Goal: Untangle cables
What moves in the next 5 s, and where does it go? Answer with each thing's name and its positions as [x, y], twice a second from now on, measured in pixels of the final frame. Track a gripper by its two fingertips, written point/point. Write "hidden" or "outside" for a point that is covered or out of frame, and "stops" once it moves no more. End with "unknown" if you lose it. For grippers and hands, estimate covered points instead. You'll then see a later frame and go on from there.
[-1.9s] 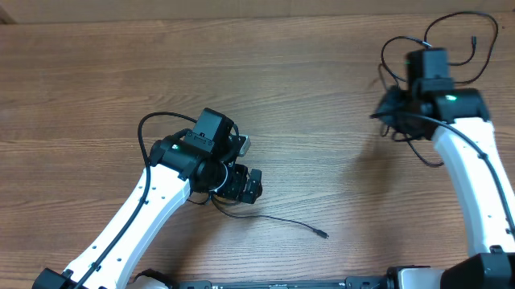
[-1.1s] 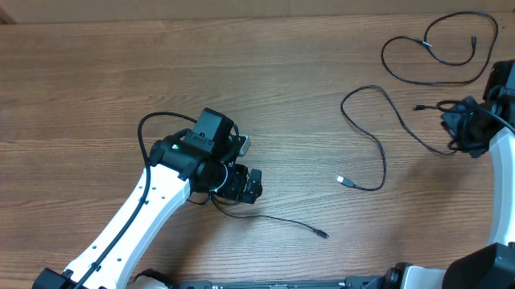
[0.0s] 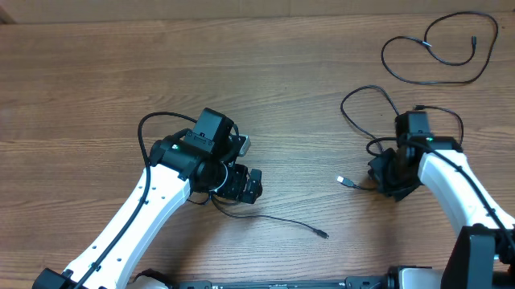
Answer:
black USB cable: [397, 128] [397, 128] [397, 128] [399, 132] [405, 128] [415, 135] [404, 143] stops
robot's right gripper: [372, 179]/[378, 186] [366, 182]/[371, 191] [366, 187]/[371, 198] [374, 195]/[374, 195] [424, 174]/[424, 174] [480, 138]/[480, 138] [424, 124]/[436, 138] [388, 148]/[405, 169] [396, 139]/[408, 162] [398, 140]/[408, 159] [391, 148]/[397, 157]

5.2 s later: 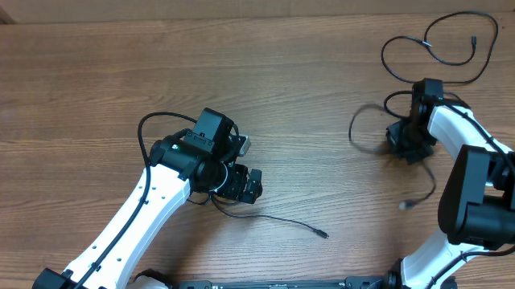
black USB cable: [404, 143] [429, 123] [447, 107] [451, 107] [451, 111] [451, 111] [451, 111] [448, 109] [445, 106] stops
robot's right gripper: [396, 152]/[396, 153] [441, 138]/[441, 138] [486, 103]/[486, 103] [477, 87]/[480, 89] [452, 88]/[475, 101] [434, 108]/[464, 127] [441, 130]/[457, 142] [441, 133]/[441, 133] [434, 124]/[434, 124] [443, 113]/[443, 114] [424, 112]/[453, 133]

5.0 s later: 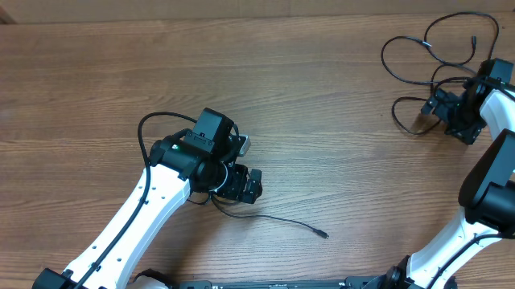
black USB cable: [444, 104] [444, 104] [441, 104] [438, 103] [435, 102] [448, 105] [463, 114] [480, 125] [484, 129] [478, 133] [471, 136]
robot's right gripper: [424, 112]/[453, 133] [419, 103]/[446, 130] [409, 119]/[430, 146] [413, 126]/[416, 132] [407, 125]/[407, 126] [436, 144]/[436, 144] [493, 158]/[493, 158] outside outside [503, 147]/[503, 147] [478, 137]/[480, 141]

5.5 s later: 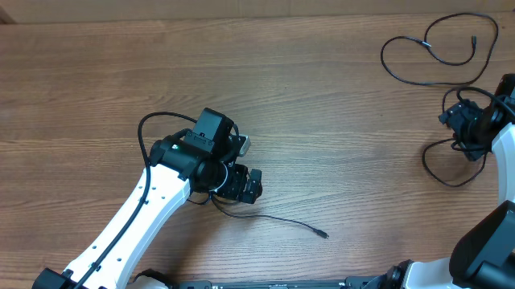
black USB cable: [463, 139] [463, 139] [463, 139] [463, 139] [463, 138] [462, 137] [461, 129] stops
robot's right gripper: [444, 119]/[462, 142] [477, 128]/[496, 157] [481, 154]/[491, 169] [483, 160]/[483, 160] [483, 154]/[493, 169] [477, 162]/[483, 170] [472, 155]/[472, 155] [466, 151]/[466, 151] [462, 149]/[462, 149] [458, 147]/[458, 147] [450, 141]/[454, 142]

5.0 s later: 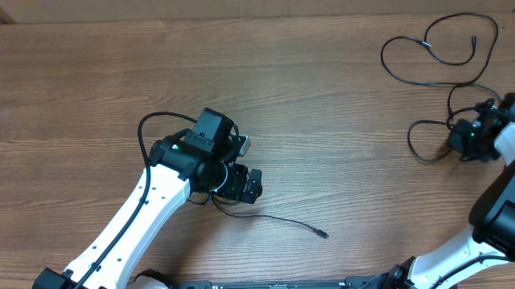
robot's right gripper: [450, 141]/[454, 142] [454, 125]/[490, 146] [471, 115]/[506, 143] [459, 151]/[463, 156] [452, 162]/[452, 162] [441, 145]/[441, 145] [442, 141]/[443, 141] [477, 161]/[480, 165] [505, 173]/[508, 178] outside [505, 182]/[505, 182]

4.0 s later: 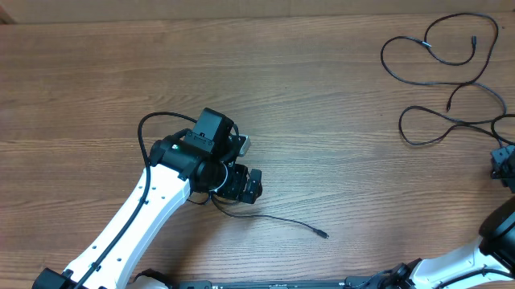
robot's right gripper: [505, 173]/[508, 178] outside [505, 182]/[505, 182] [492, 163]/[492, 163] [492, 150]/[493, 152] [503, 129]/[503, 129] [439, 140]/[439, 141] [423, 133]/[423, 133] [486, 138]/[486, 138] [443, 145]/[443, 145] [444, 144]/[444, 144]

